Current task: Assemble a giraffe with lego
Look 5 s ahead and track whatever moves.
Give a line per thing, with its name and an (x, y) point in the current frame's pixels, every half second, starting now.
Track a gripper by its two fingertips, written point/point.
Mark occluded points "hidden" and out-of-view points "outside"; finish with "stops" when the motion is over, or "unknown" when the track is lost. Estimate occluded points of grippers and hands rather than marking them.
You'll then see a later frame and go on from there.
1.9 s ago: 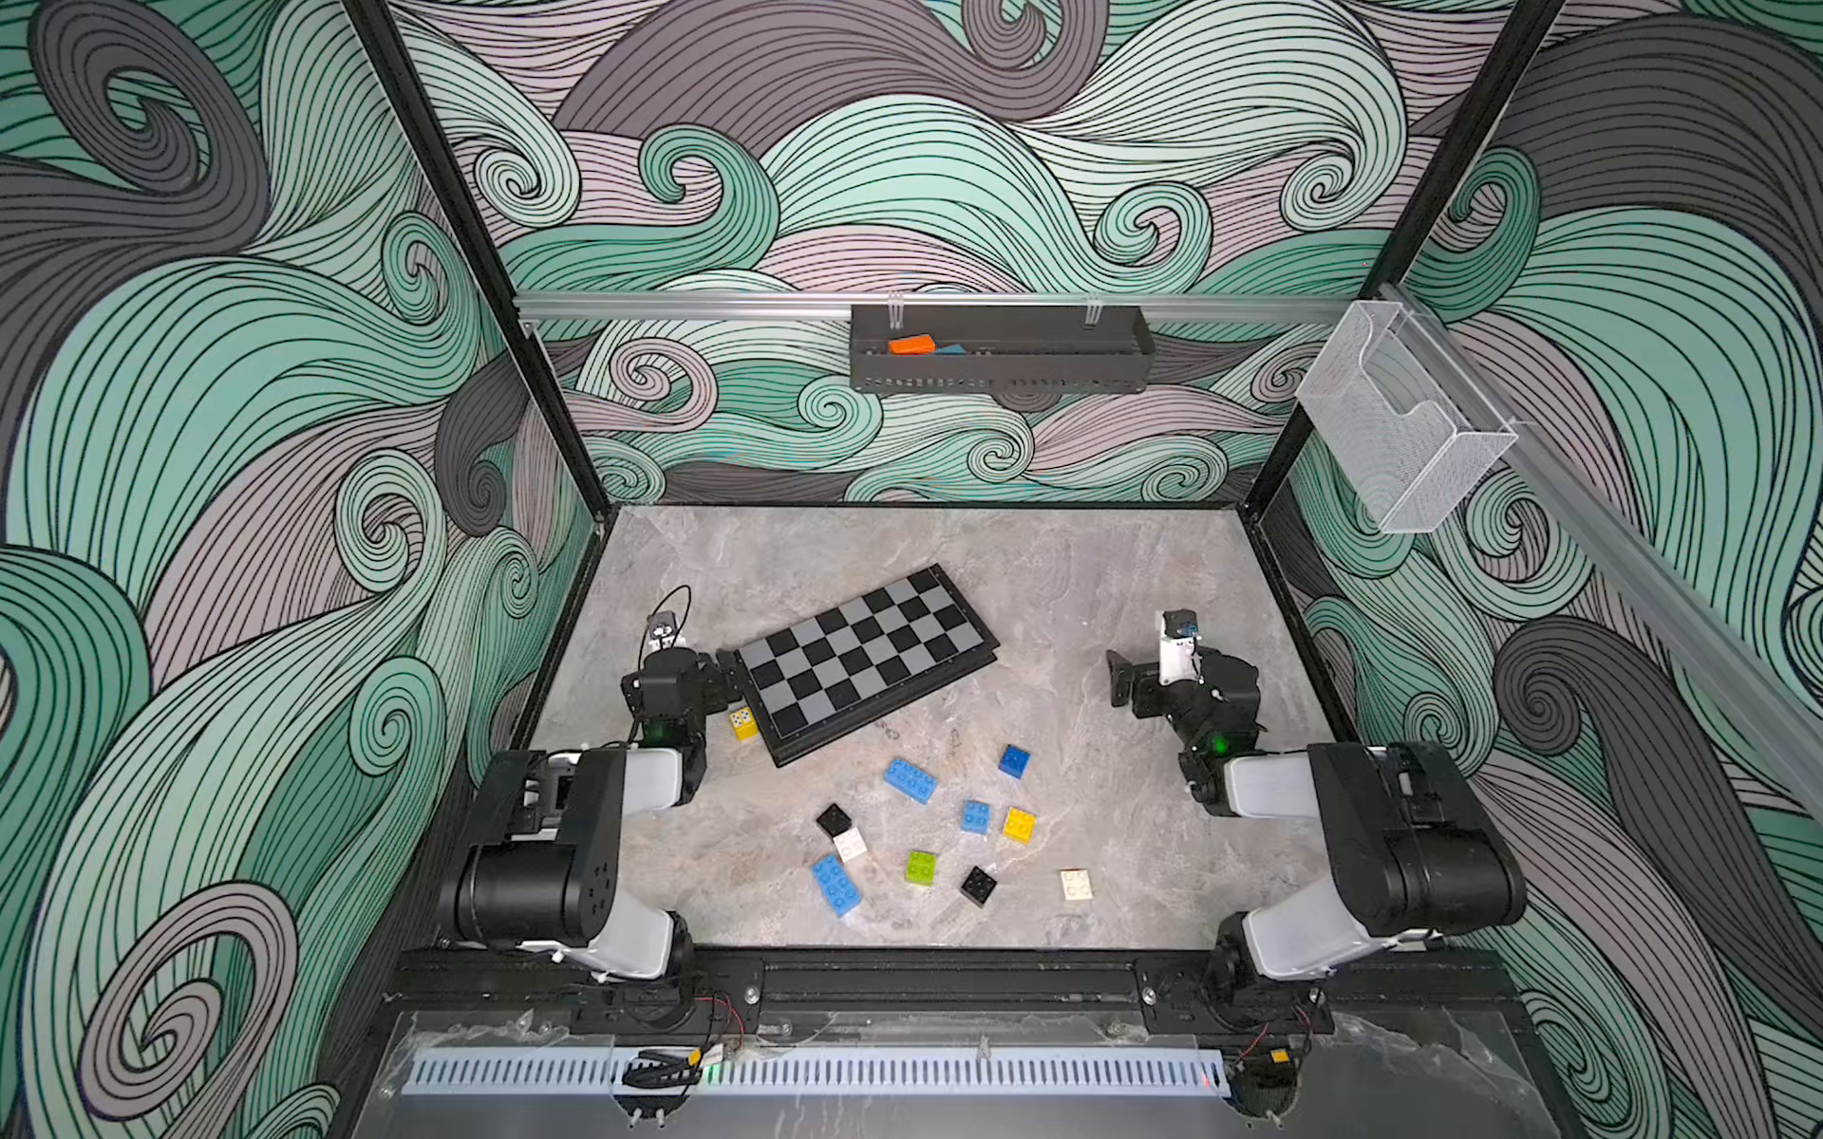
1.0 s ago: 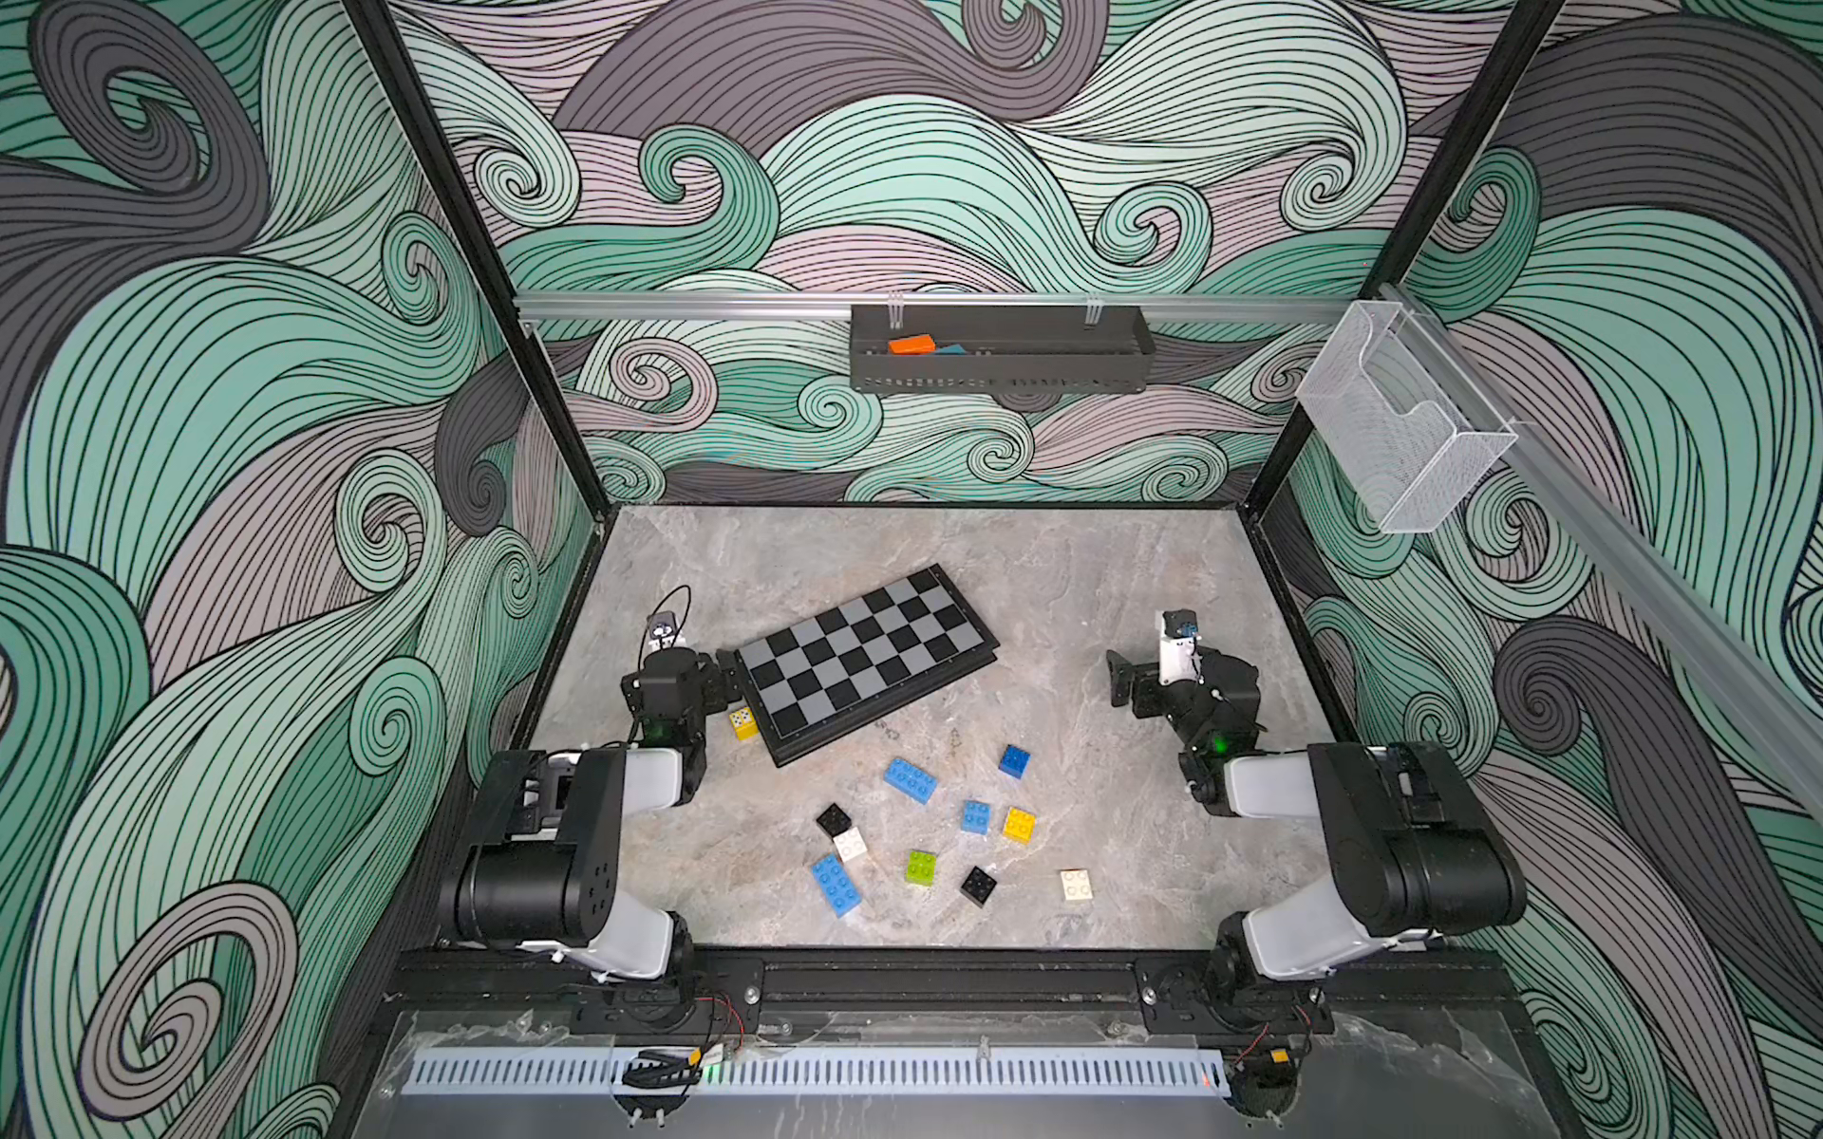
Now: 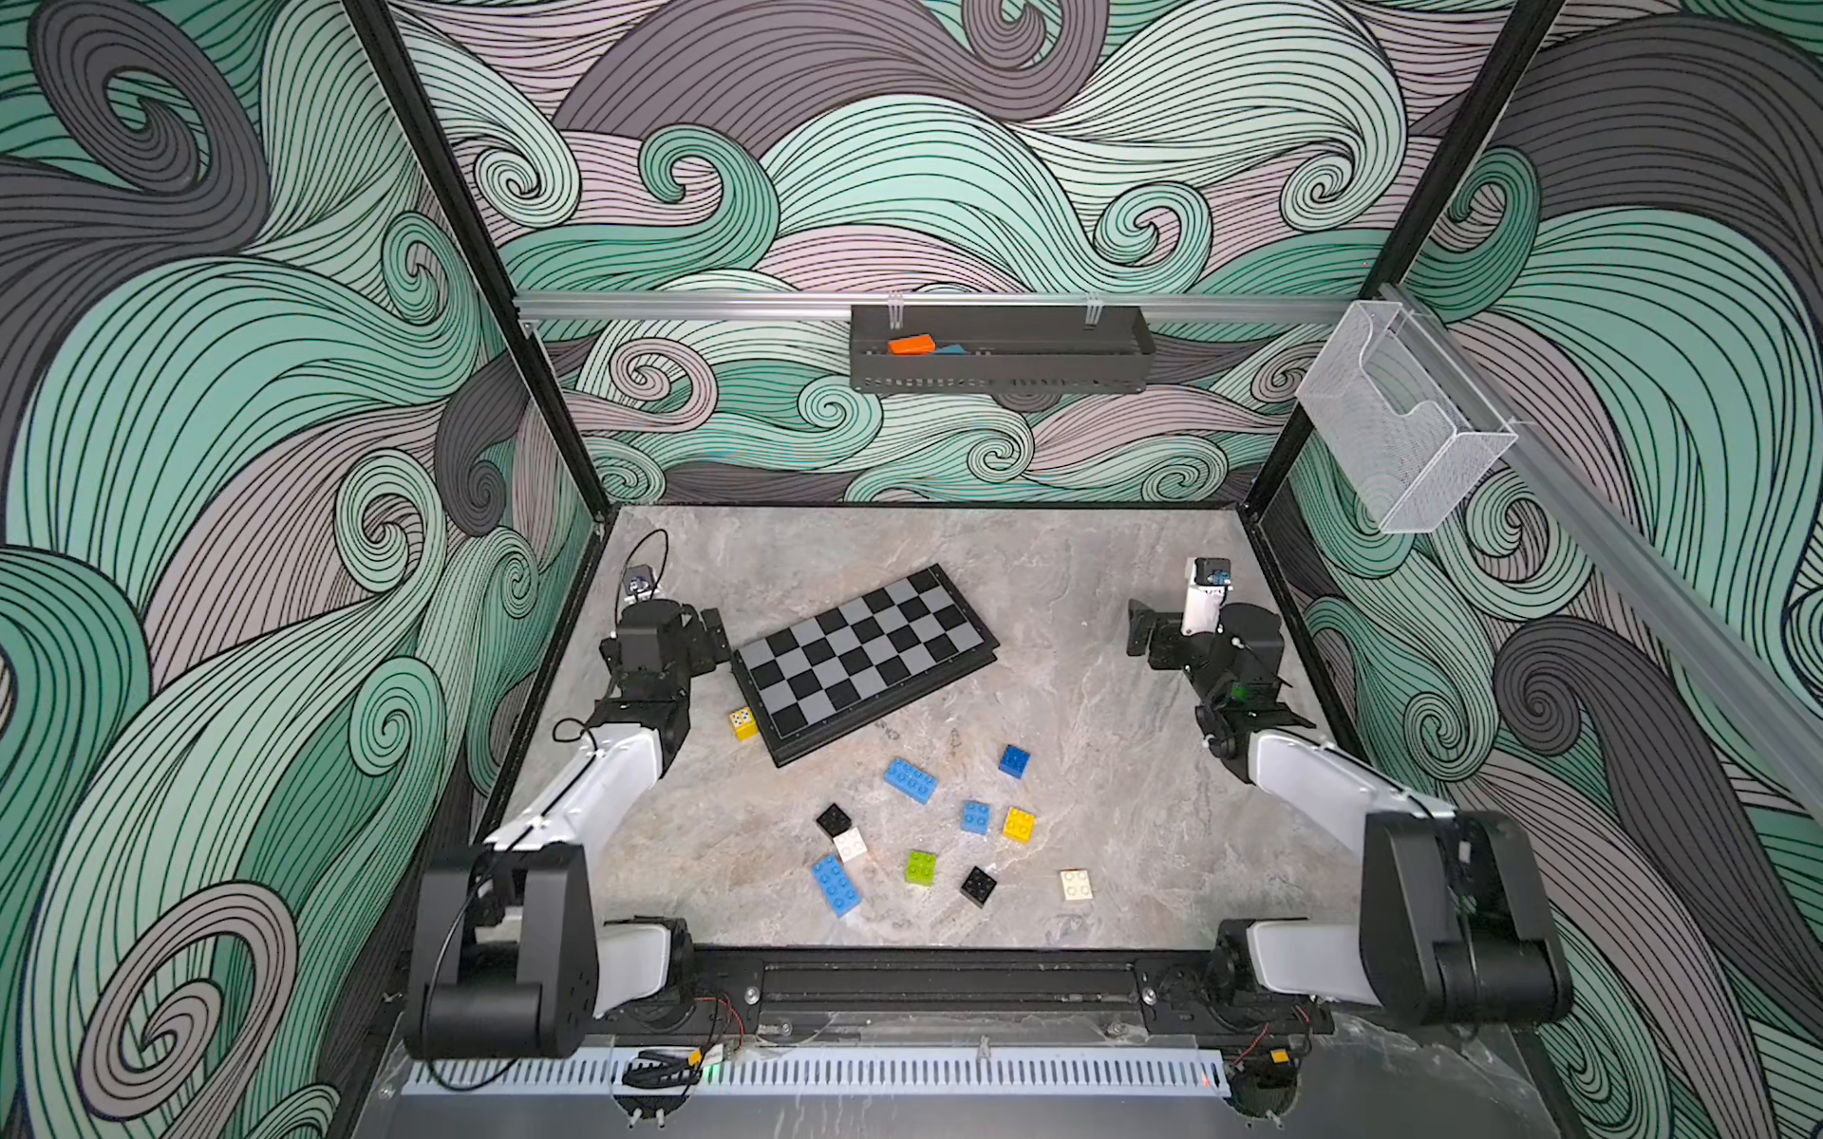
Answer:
yellow square brick: (1017, 826) (1017, 826) (1017, 826) hidden hidden hidden hidden hidden hidden (971, 806) (971, 806)
robot's left gripper: (633, 637)/(704, 616) (706, 678)/(779, 657) (763, 766)/(835, 744) (789, 803)/(852, 774) (779, 808)/(847, 775) (774, 810)/(843, 778) (774, 808)/(843, 776) (785, 818)/(855, 796) (801, 832)/(868, 818) stops
robot's right gripper: (1130, 603)/(1200, 603) (1077, 676)/(1148, 665) (1038, 831)/(1103, 789) (1004, 852)/(1059, 802) (992, 859)/(1040, 812) (993, 843)/(1030, 807) (1003, 855)/(1034, 828) (1011, 844)/(1029, 828) (993, 818)/(1006, 797) (975, 821)/(982, 797) (980, 818)/(986, 794)

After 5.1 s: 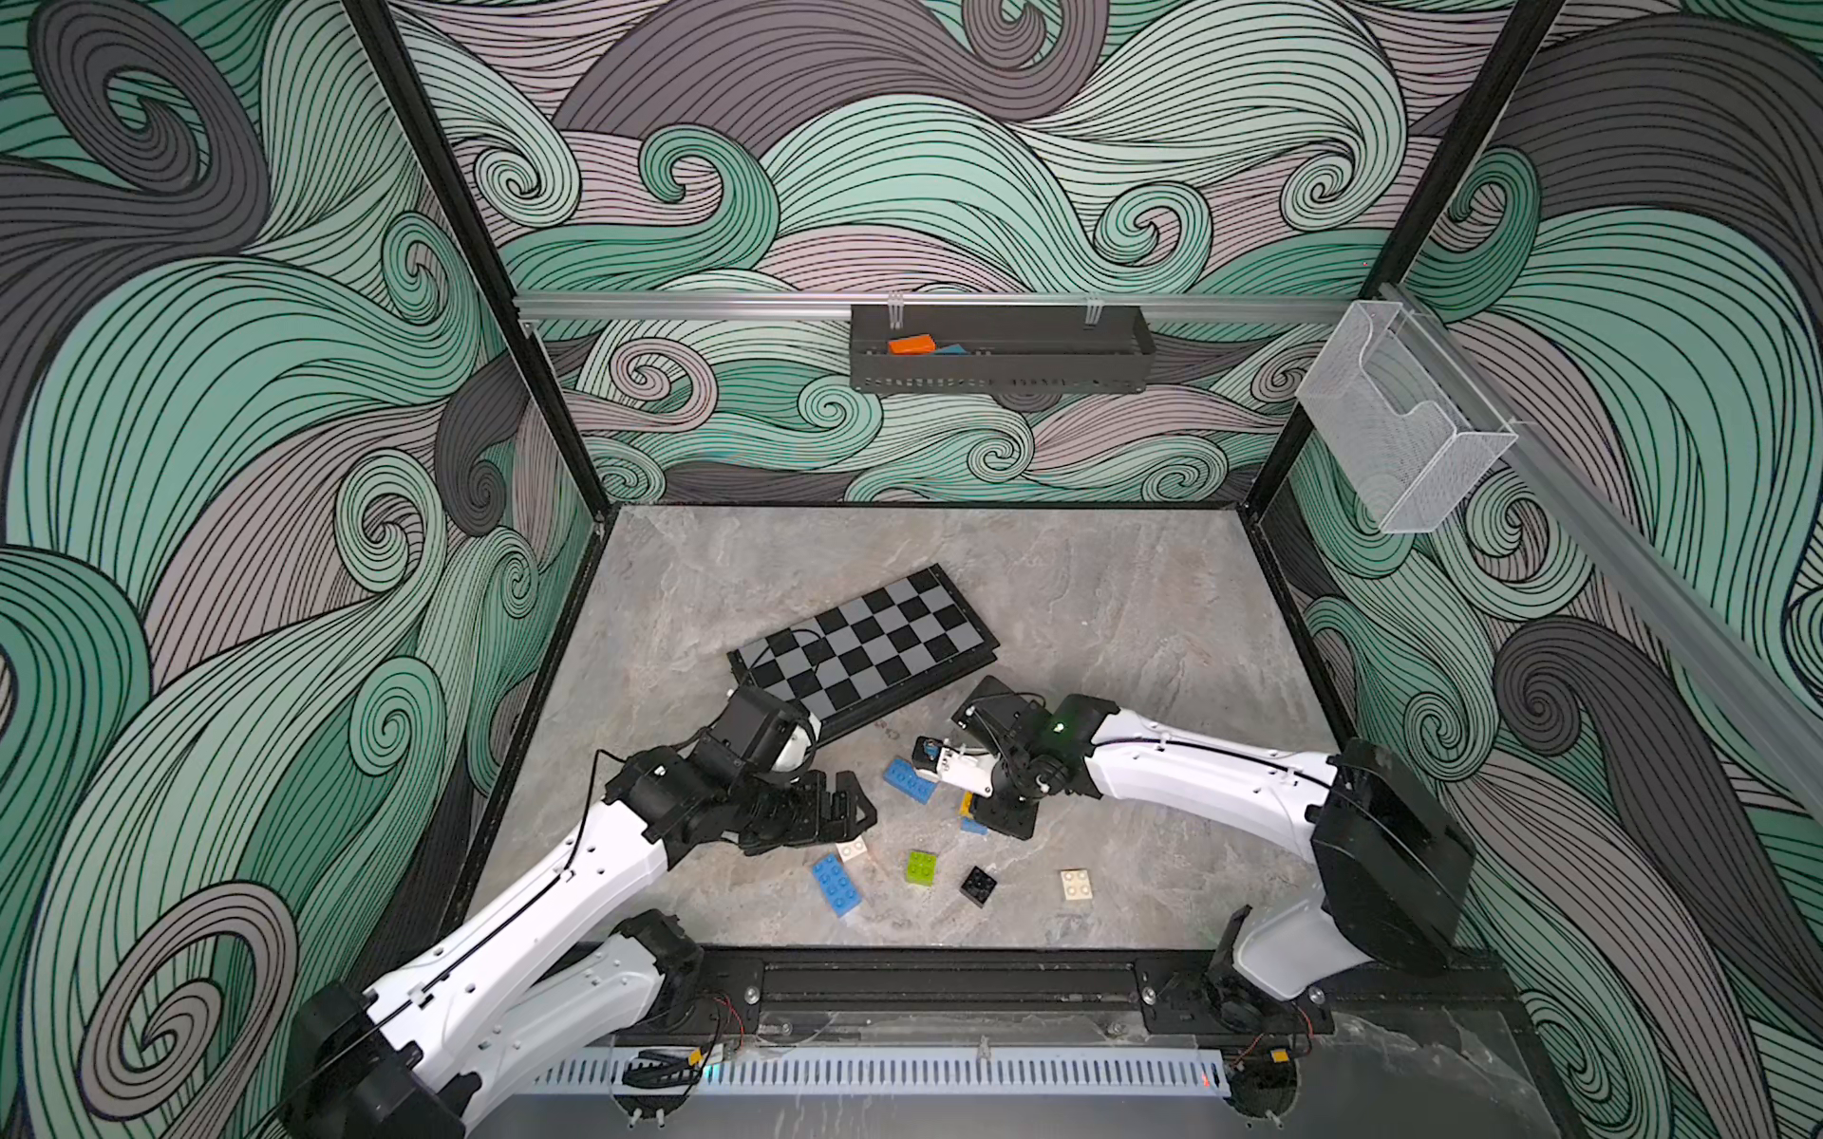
robot's right gripper: (981, 818)/(986, 794) (985, 817)/(990, 793) (985, 825)/(990, 801) (981, 823)/(986, 799) (977, 819)/(981, 795) (976, 817)/(980, 793) (976, 817)/(981, 793) (978, 805)/(997, 762) (1009, 832)/(1041, 791) (996, 846)/(1034, 806) (999, 820)/(1040, 782)

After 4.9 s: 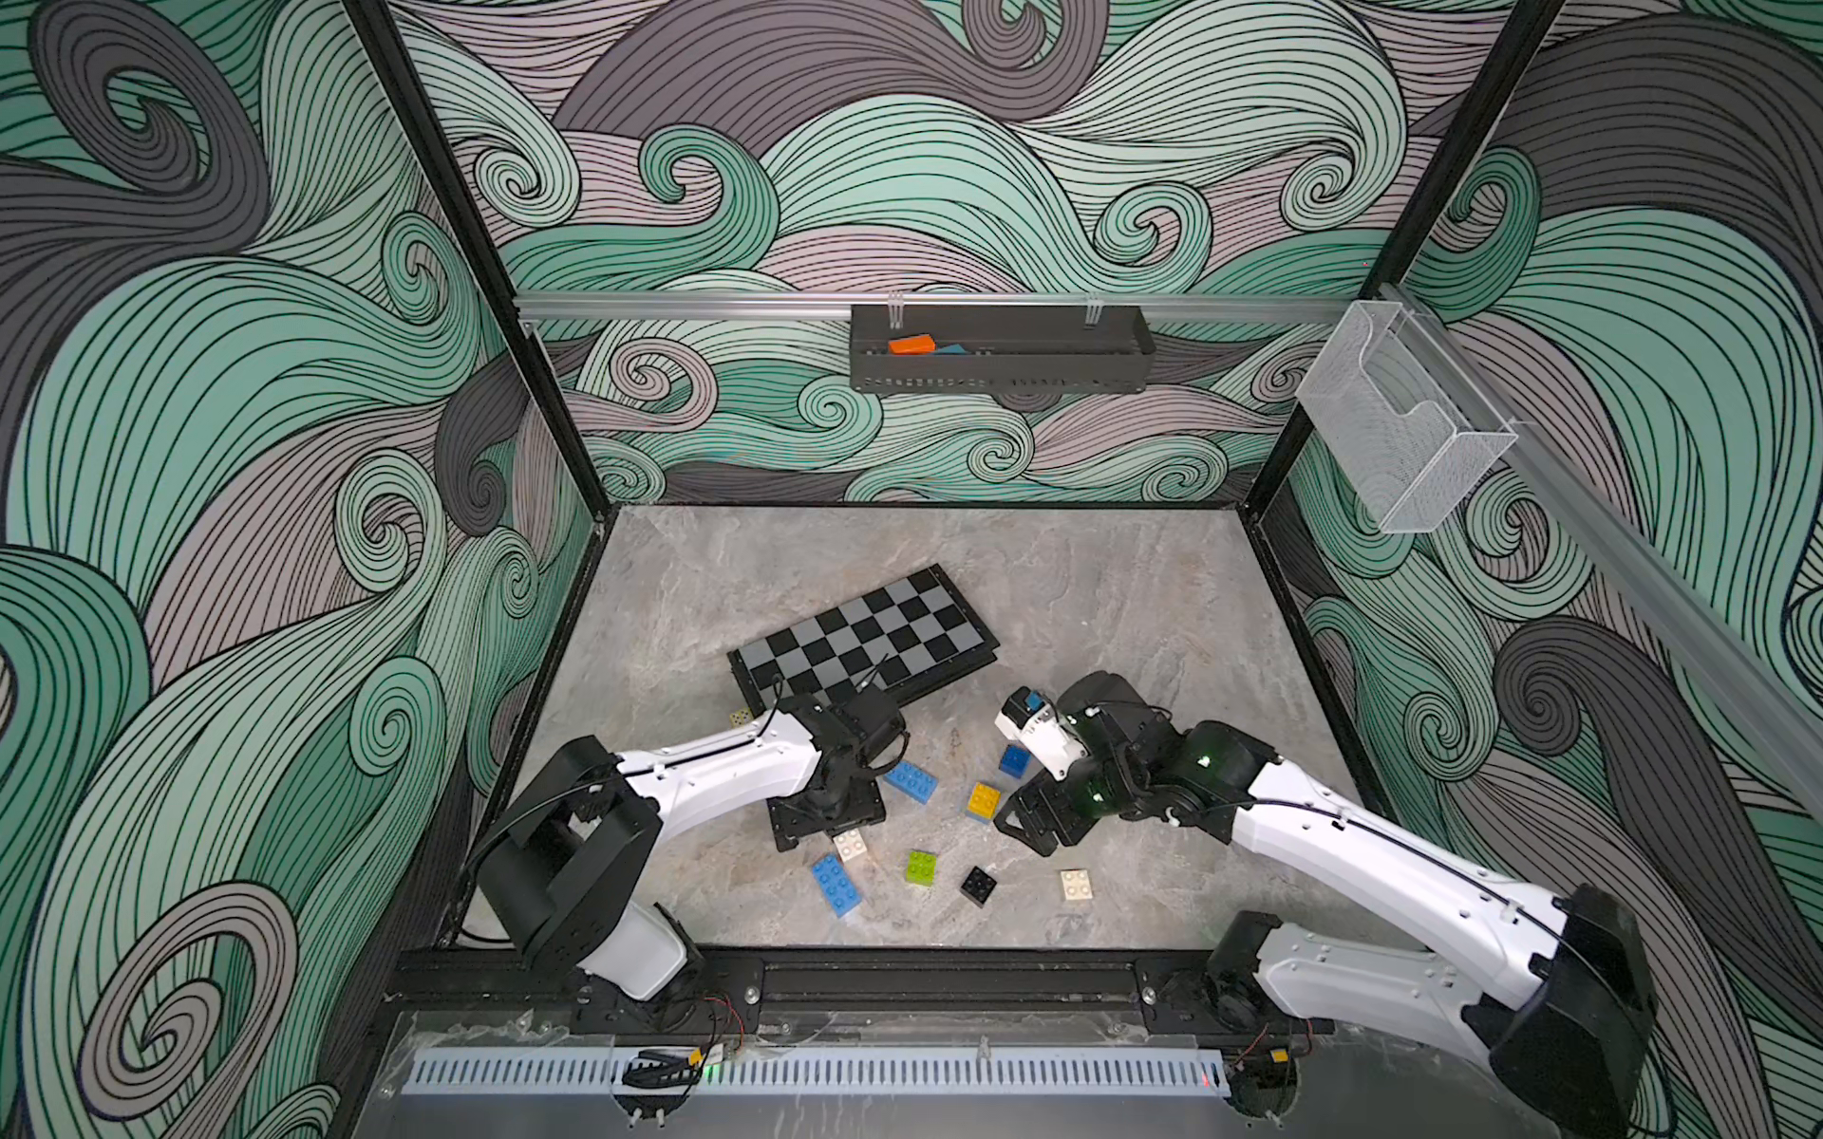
white square brick: (849, 846) (849, 846) (849, 846) (849, 846) (849, 846) (849, 846) hidden hidden hidden (897, 809) hidden
robot's left gripper: (797, 837)/(861, 817) (818, 833)/(864, 815) (827, 828)/(858, 817) (829, 812)/(856, 804) (816, 829)/(845, 823) (833, 847)/(860, 836) (836, 848)/(863, 837) (835, 854)/(861, 843) (848, 844)/(875, 836) (871, 824)/(898, 826) (898, 804)/(925, 808)
robot's right gripper: (998, 824)/(1038, 786) (1004, 821)/(1045, 784) (1006, 822)/(1047, 786) (1010, 815)/(1052, 781) (1014, 815)/(1058, 781) (1016, 809)/(1070, 767) (1010, 805)/(1063, 763) (1012, 804)/(1065, 761) (1016, 800)/(1069, 756) (1032, 796)/(1090, 756) (1035, 793)/(1095, 754)

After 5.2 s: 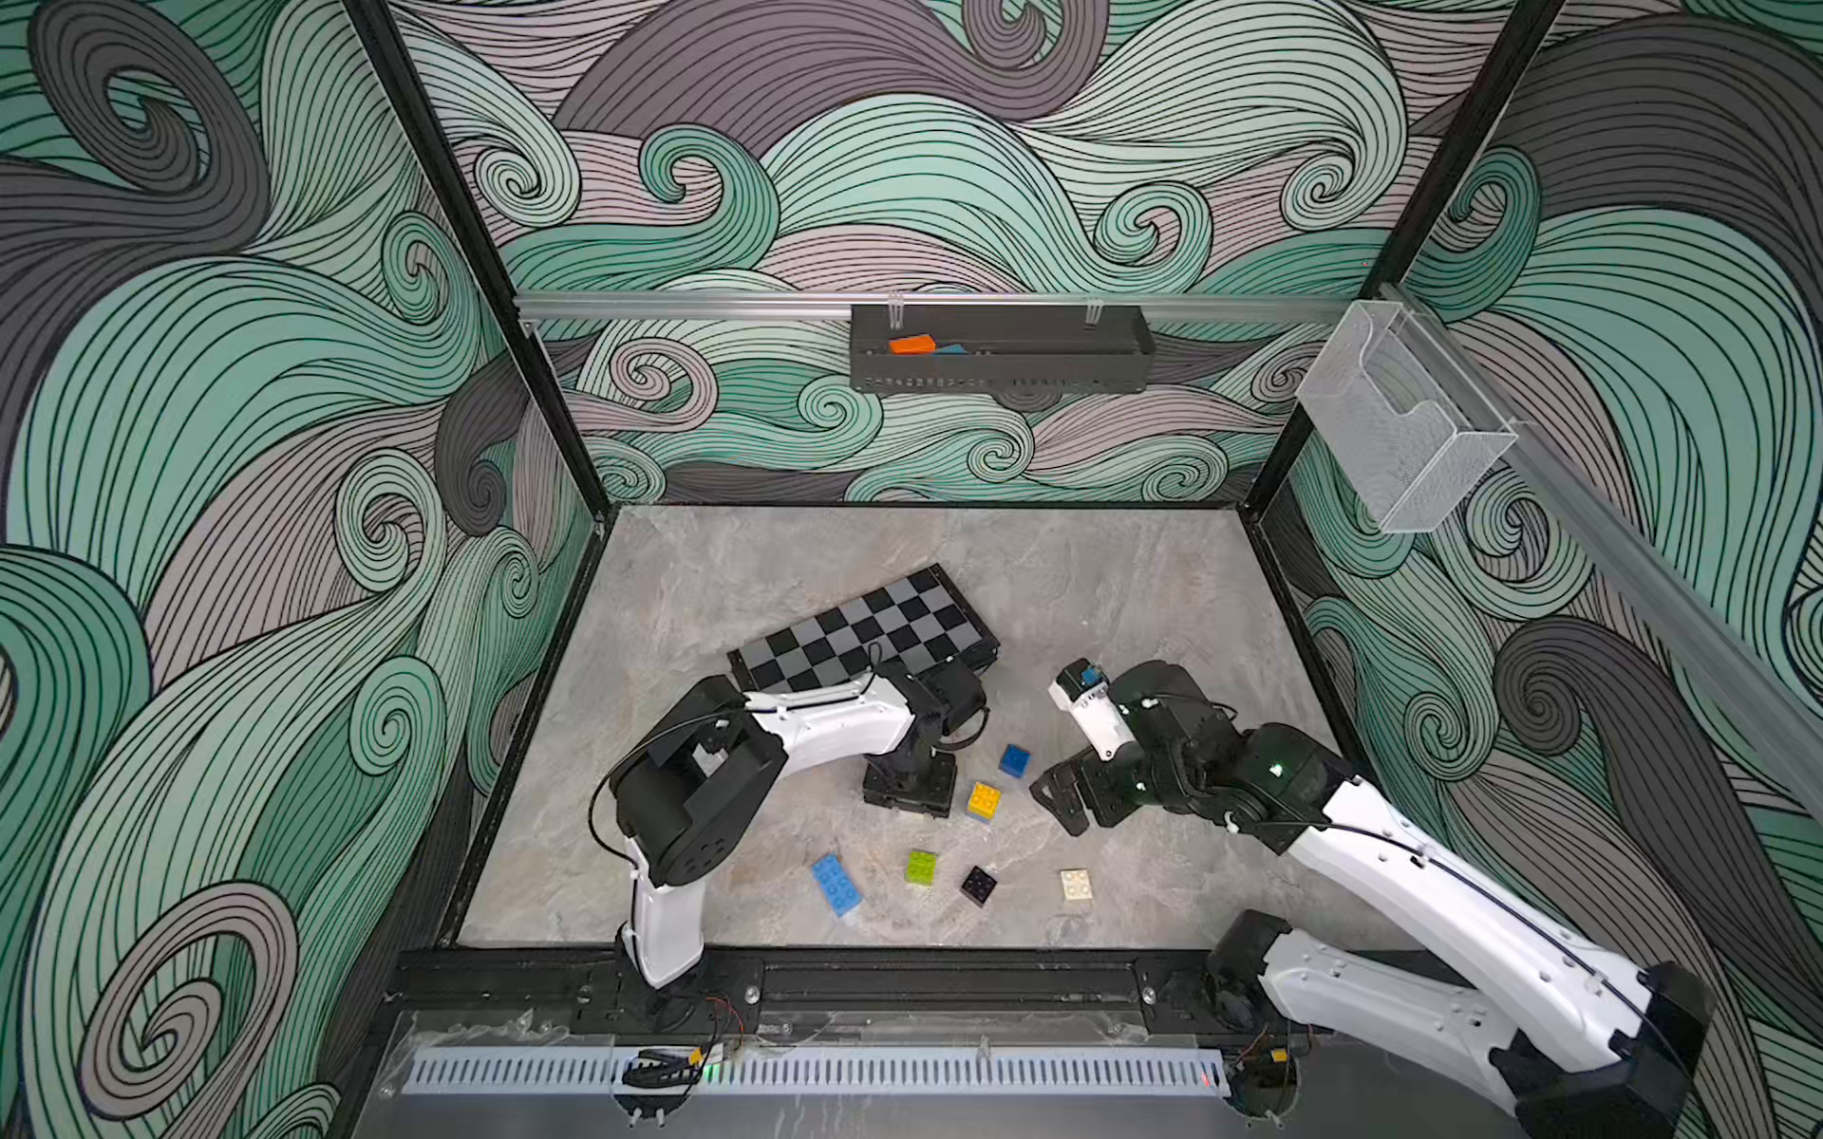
long light blue brick: hidden hidden (911, 772) (911, 772) (911, 772) (911, 772) (913, 769) (926, 758) (948, 749) stops
robot's left gripper: (892, 805)/(936, 813) (871, 778)/(928, 783) (786, 794)/(843, 780) (763, 808)/(822, 789) (766, 805)/(828, 786) (772, 790)/(835, 771) (769, 789)/(832, 771) (771, 783)/(834, 764) (780, 792)/(849, 772) (791, 784)/(864, 776) (798, 780)/(871, 773)
robot's right gripper: (1034, 792)/(1094, 753) (1036, 789)/(1096, 748) (981, 764)/(1025, 709) (920, 768)/(955, 711) (915, 767)/(951, 713) (921, 769)/(955, 715) (922, 764)/(956, 711) (933, 747)/(970, 696) (954, 743)/(992, 691) (933, 766)/(966, 719) (946, 762)/(959, 744)

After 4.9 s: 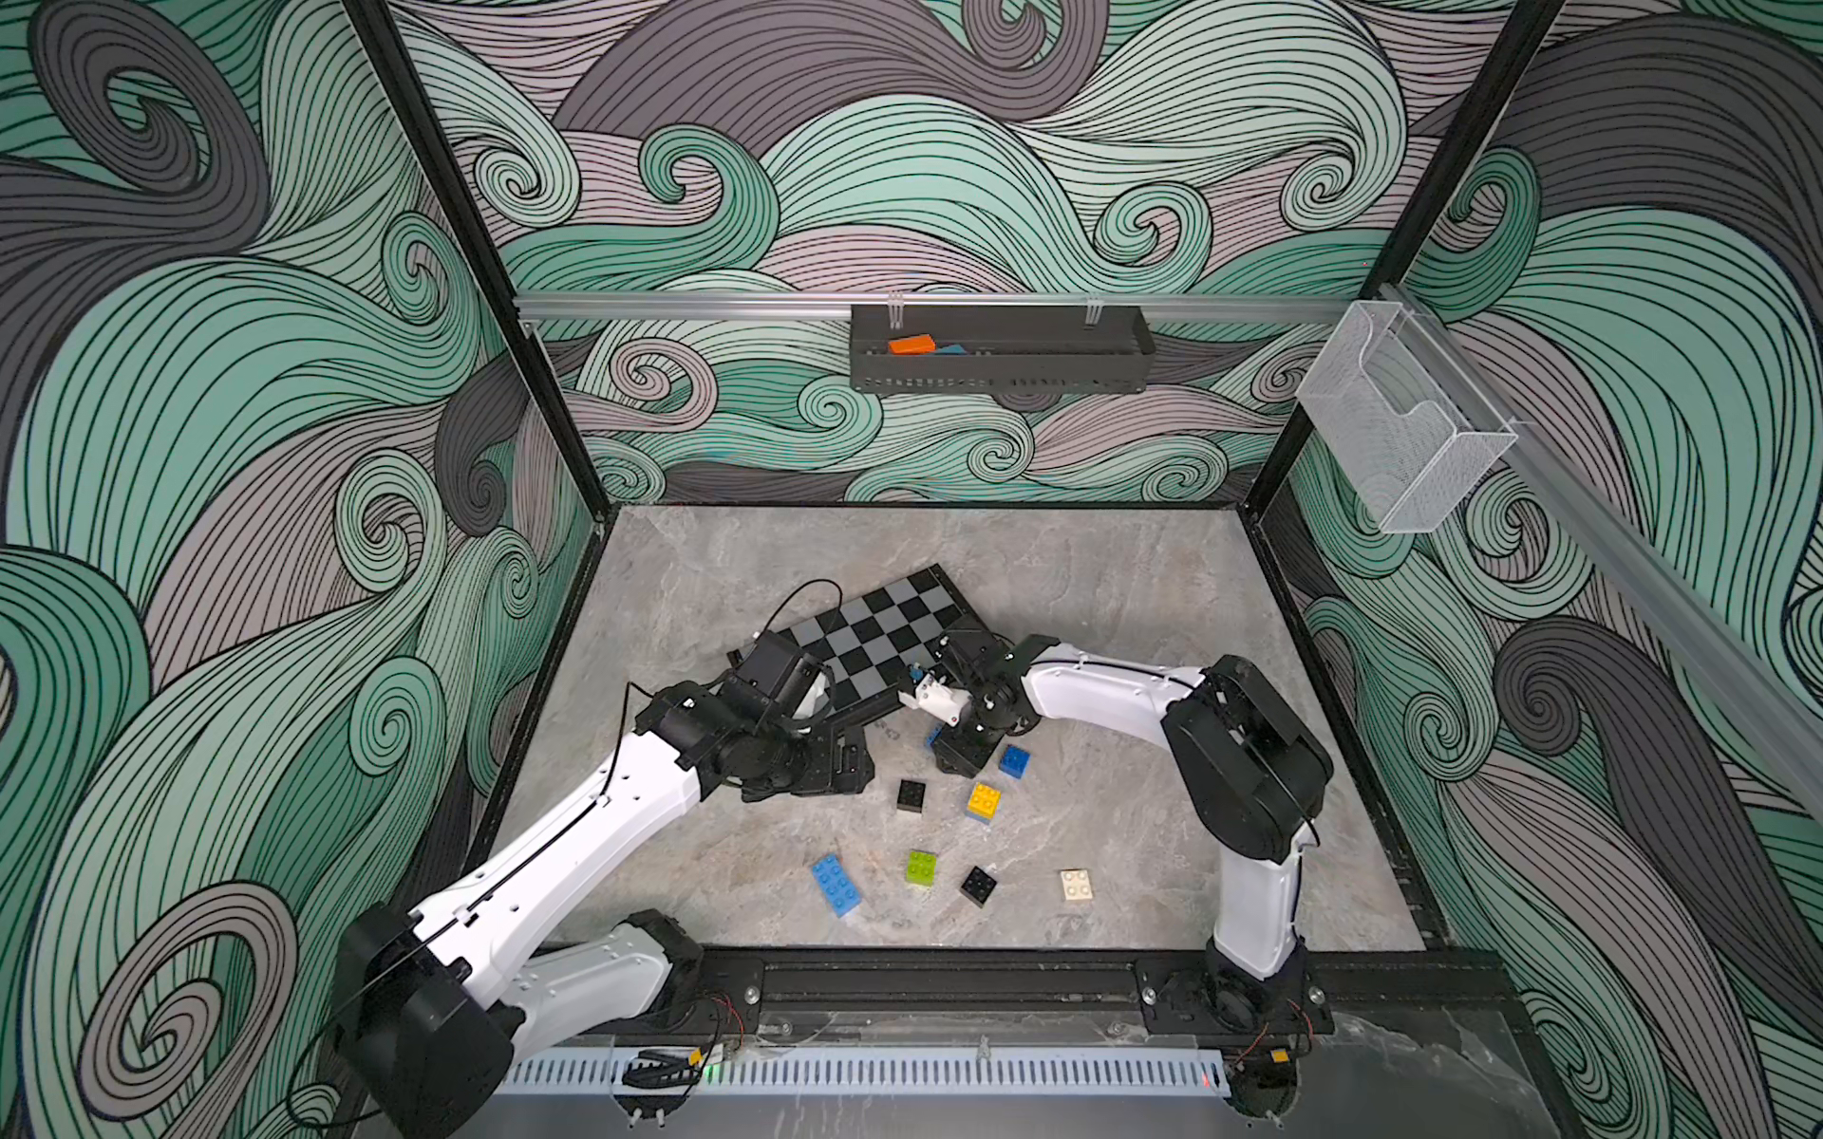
black square brick: (911, 794) (911, 794) (911, 794) (911, 794) (911, 794) (916, 794) (917, 794) (927, 788) (933, 786) stops
white square brick: (911, 803) (911, 803) (911, 803) (911, 803) (911, 803) (916, 803) (917, 803) (927, 797) (933, 795) stops
long light blue brick: (949, 746) (951, 738) (967, 738) (991, 762) stops
robot's left gripper: (798, 780)/(871, 773) (793, 806)/(863, 791) (816, 803)/(875, 787) (828, 809)/(881, 797) (843, 795)/(895, 784) (861, 789)/(912, 778) (836, 814)/(890, 805) (862, 811)/(914, 801) (869, 813)/(921, 801) (880, 821)/(933, 810) (894, 818)/(946, 805)
robot's right gripper: (943, 767)/(961, 740) (956, 747)/(968, 728) (976, 776)/(987, 754) (1006, 796)/(1018, 774) (977, 800)/(987, 779) (973, 793)/(983, 771) (973, 789)/(983, 768) (975, 792)/(986, 771) stops

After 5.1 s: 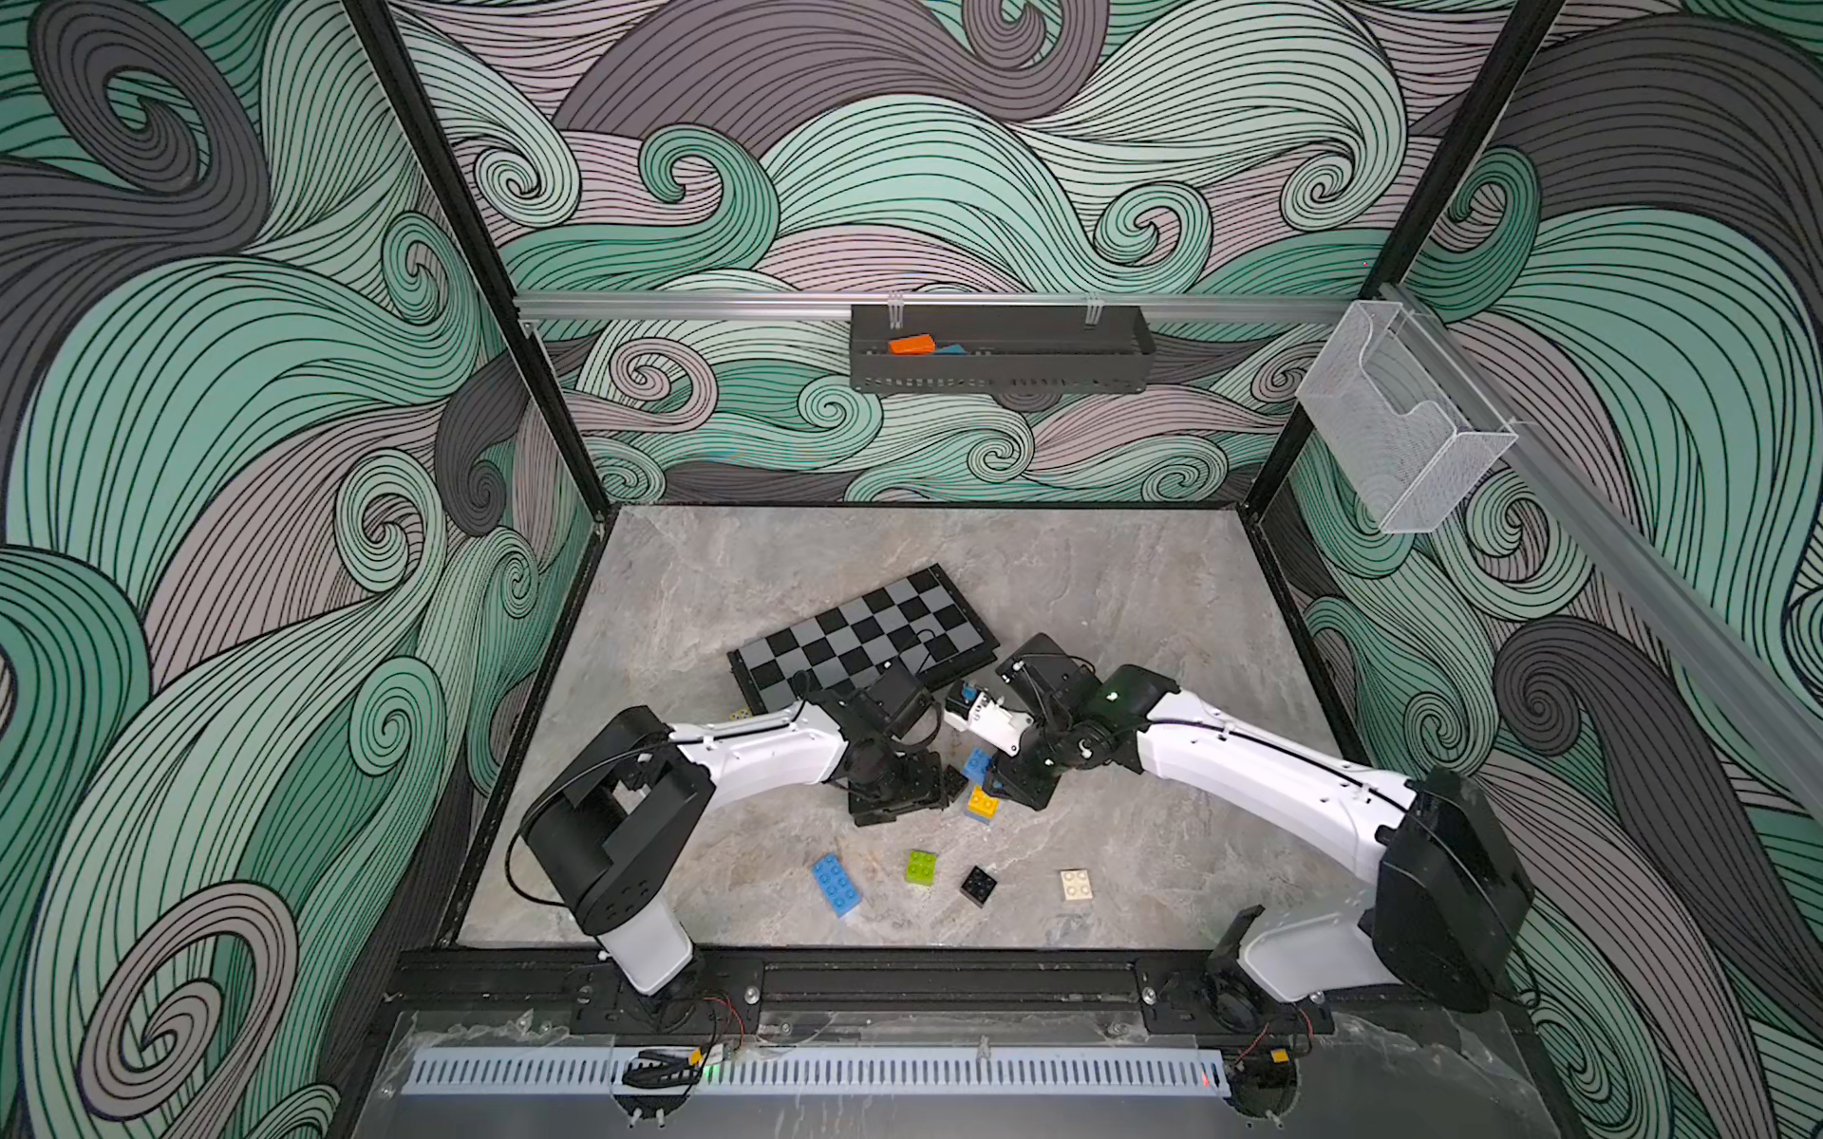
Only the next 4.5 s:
robot's left gripper: (896, 817)/(946, 804) (848, 803)/(902, 791) (810, 807)/(865, 792) (810, 807)/(864, 792) (809, 806)/(863, 790) (810, 805)/(864, 789) (811, 804)/(864, 789) (812, 803)/(865, 787) (844, 800)/(895, 783) (888, 787)/(934, 769)

